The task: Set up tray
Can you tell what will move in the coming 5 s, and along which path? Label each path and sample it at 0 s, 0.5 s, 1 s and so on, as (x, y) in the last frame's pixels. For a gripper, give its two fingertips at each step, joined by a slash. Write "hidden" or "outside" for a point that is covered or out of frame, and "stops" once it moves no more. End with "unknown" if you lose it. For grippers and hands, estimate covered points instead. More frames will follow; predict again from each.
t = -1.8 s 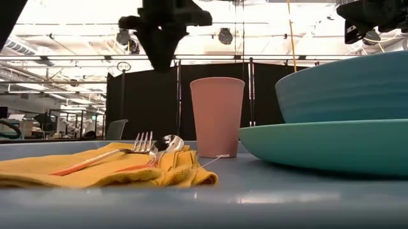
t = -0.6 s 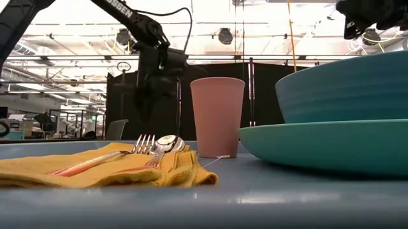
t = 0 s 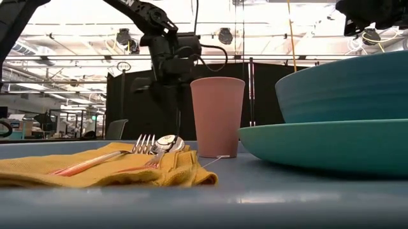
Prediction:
knife with cream handle: hidden hidden hidden hidden (163, 119) (114, 105) (60, 137) (52, 160) (55, 159) stops
robot's left gripper: (185, 117)/(172, 119) (182, 132)/(164, 134) (174, 153)/(160, 153) (171, 153)/(166, 153) (168, 114)/(163, 115) (131, 103)/(123, 105) (84, 146)/(70, 152) (68, 166)/(44, 175) (118, 107)/(66, 129) (106, 41)/(104, 41) (145, 14)/(145, 14)

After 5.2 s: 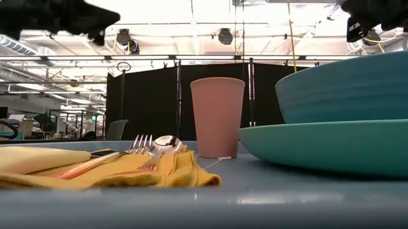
robot's left gripper: (122, 12)/(122, 12) (102, 33)/(102, 33) (103, 46)/(103, 46) (106, 62)/(106, 62) (105, 69)/(105, 69) (103, 65)/(103, 65) (103, 72)/(103, 72) stops
robot's right gripper: (344, 6)/(344, 6) (342, 13)/(342, 13) (321, 33)/(321, 33) (311, 51)/(311, 51) (309, 65)/(309, 65) (312, 64)/(312, 64) (312, 55)/(312, 55) stops

